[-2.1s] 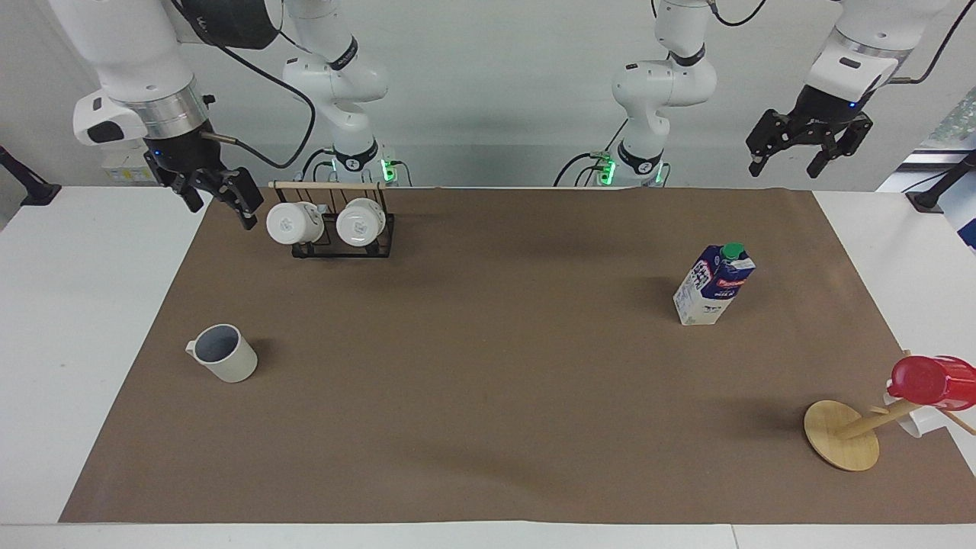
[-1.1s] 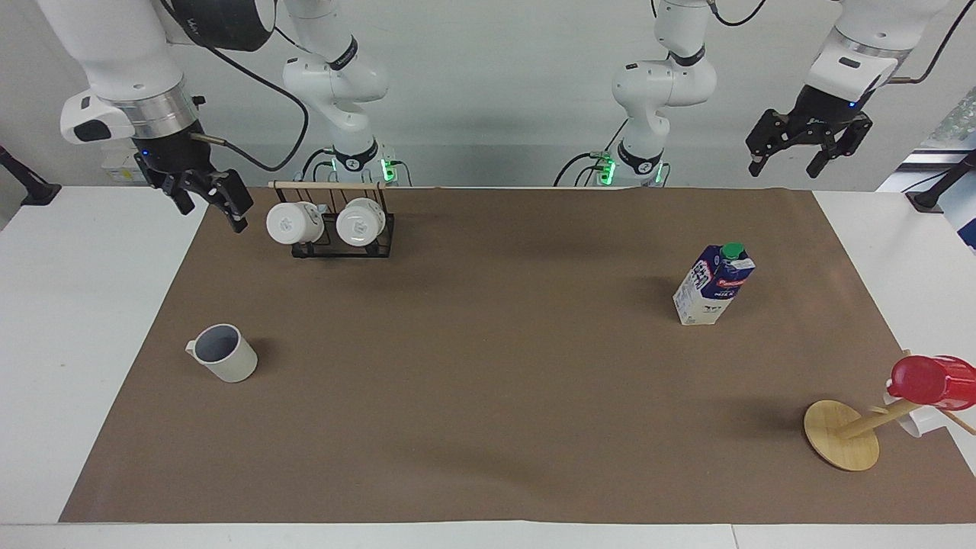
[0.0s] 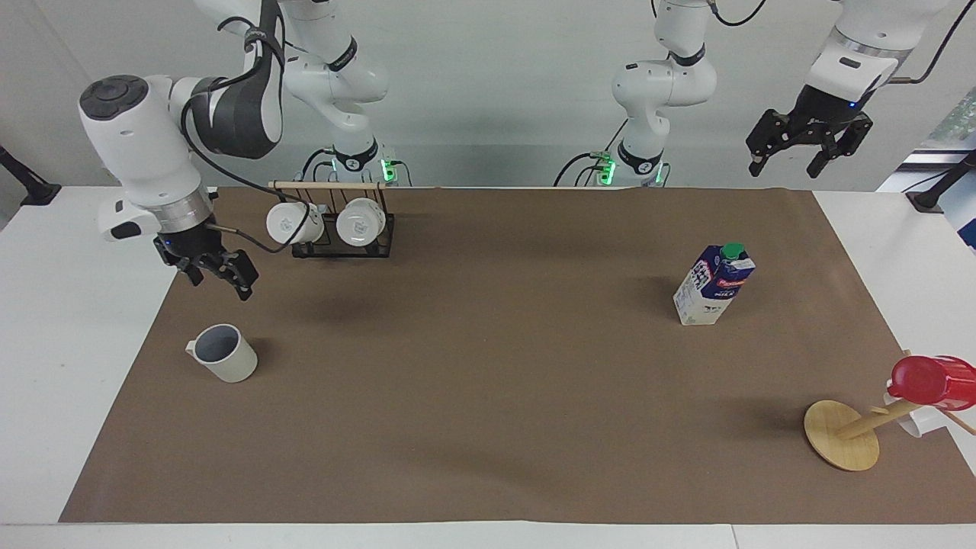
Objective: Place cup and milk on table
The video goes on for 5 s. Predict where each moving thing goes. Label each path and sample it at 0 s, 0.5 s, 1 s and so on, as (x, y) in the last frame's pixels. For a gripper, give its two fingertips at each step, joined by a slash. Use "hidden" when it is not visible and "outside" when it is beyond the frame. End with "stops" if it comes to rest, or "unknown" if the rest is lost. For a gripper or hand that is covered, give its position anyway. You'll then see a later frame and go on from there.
white mug with dark interior: (224, 352) (224, 352) (224, 352) (224, 352) (224, 352) (224, 352) (225, 353) (231, 351) (276, 342) (360, 331) (445, 320)
robot's right gripper: (199, 284)/(245, 297) (202, 298)/(247, 310) (204, 303)/(248, 315) (211, 317)/(254, 329) (210, 329)/(254, 338) (222, 341)/(264, 349) (242, 351)/(252, 352) (243, 350)/(246, 351) (292, 337)/(294, 337) (383, 325)/(385, 325) (467, 317)/(469, 317)

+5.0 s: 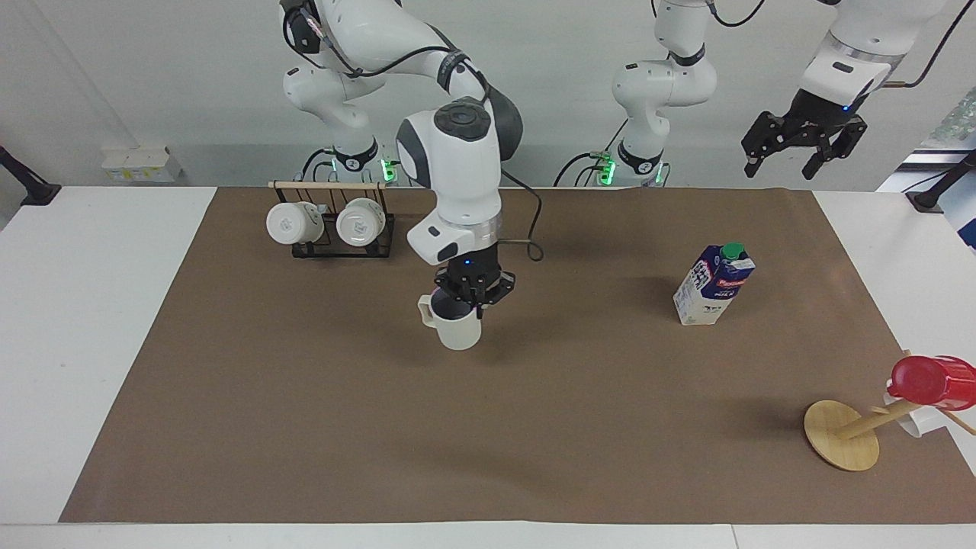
white mug with dark interior: (453, 319) (509, 305) (528, 290) (535, 290) stops
blue and white milk carton: (712, 285) (712, 285) (712, 285) (712, 285) (712, 285) (713, 285) (715, 286) (707, 285) (672, 279) (613, 271) (607, 274)
robot's left gripper: (753, 174)/(807, 175) (748, 184)/(801, 185) (734, 222)/(784, 223) (732, 241)/(780, 241) (722, 254)/(769, 256) (713, 269)/(755, 271) (718, 273)/(744, 274) (715, 271)/(737, 272) (669, 265)/(691, 265) (607, 253)/(629, 253) (607, 260)/(627, 259)
robot's right gripper: (475, 316)/(477, 316) (534, 302)/(536, 302) (549, 289)/(551, 289) (557, 289)/(560, 289) (549, 288)/(565, 289) (480, 261)/(524, 270) (362, 230)/(410, 245) (250, 222)/(297, 240) (171, 206)/(218, 224) (171, 173)/(221, 190) (177, 174)/(228, 190)

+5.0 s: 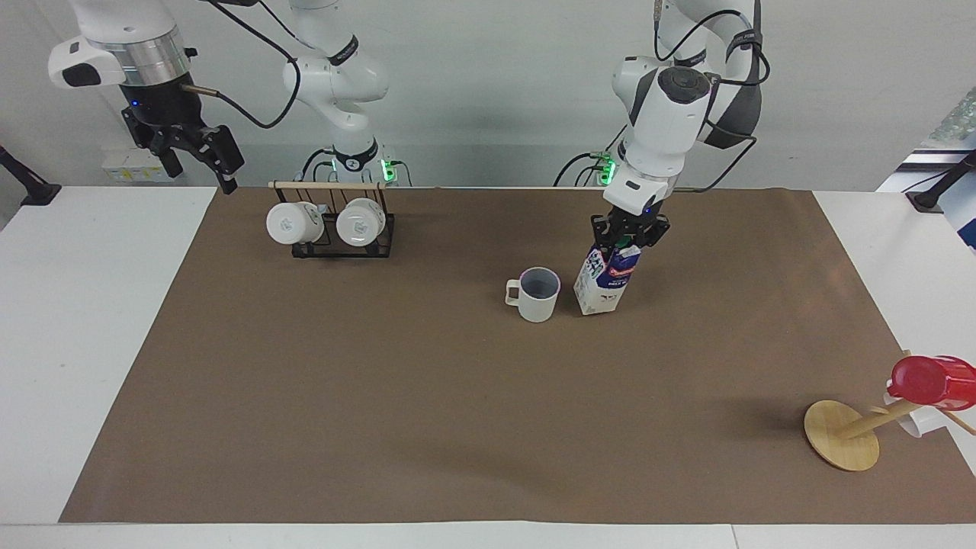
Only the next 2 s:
robot's left gripper: (606, 260)/(627, 260) (605, 268)/(626, 268) (598, 267)/(635, 265) (596, 244)/(643, 243) (633, 218)/(683, 217)

